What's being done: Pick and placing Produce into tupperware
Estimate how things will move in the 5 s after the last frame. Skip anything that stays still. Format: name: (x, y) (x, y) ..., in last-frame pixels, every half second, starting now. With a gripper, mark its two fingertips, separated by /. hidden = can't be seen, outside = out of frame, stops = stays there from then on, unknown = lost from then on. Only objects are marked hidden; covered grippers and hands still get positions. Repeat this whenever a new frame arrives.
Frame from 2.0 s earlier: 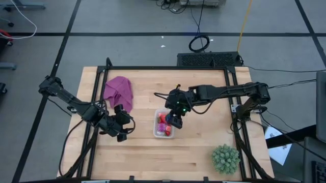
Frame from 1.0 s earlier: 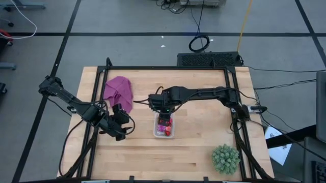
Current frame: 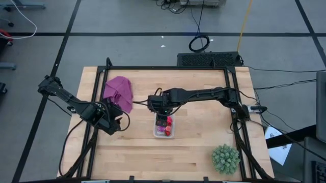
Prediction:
robot's left gripper: (119, 108)/(122, 117) (118, 108)/(122, 117) (118, 108)/(122, 117) (119, 107)/(122, 116) (119, 107)/(122, 116) (119, 107)/(122, 116) (119, 107)/(122, 116) (119, 107)/(122, 116) (115, 105)/(118, 114) (111, 99)/(113, 108) (105, 87)/(106, 96)
robot's right gripper: (160, 118)/(161, 111) (160, 120)/(162, 113) (165, 124)/(166, 118) (164, 125)/(166, 118) (163, 125)/(164, 118) (163, 128)/(165, 120) (162, 128)/(164, 119) (169, 124)/(171, 115) (181, 120)/(184, 113) (185, 120)/(185, 120) (209, 124)/(208, 122)

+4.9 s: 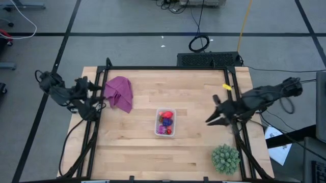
robot's left gripper: (107, 90)/(108, 99) (113, 97)/(113, 106) (123, 99)/(124, 108) (125, 91)/(127, 99) (130, 96)/(131, 104) (134, 95)/(135, 103) (133, 88)/(135, 96) (127, 93)/(127, 101) (127, 99)/(127, 108) (126, 101)/(127, 110) (127, 102)/(127, 111)
robot's right gripper: (204, 125)/(203, 123) (214, 121)/(213, 119) (218, 119)/(217, 117) (218, 119)/(217, 117) (213, 119)/(212, 117) (206, 110)/(206, 108) stops

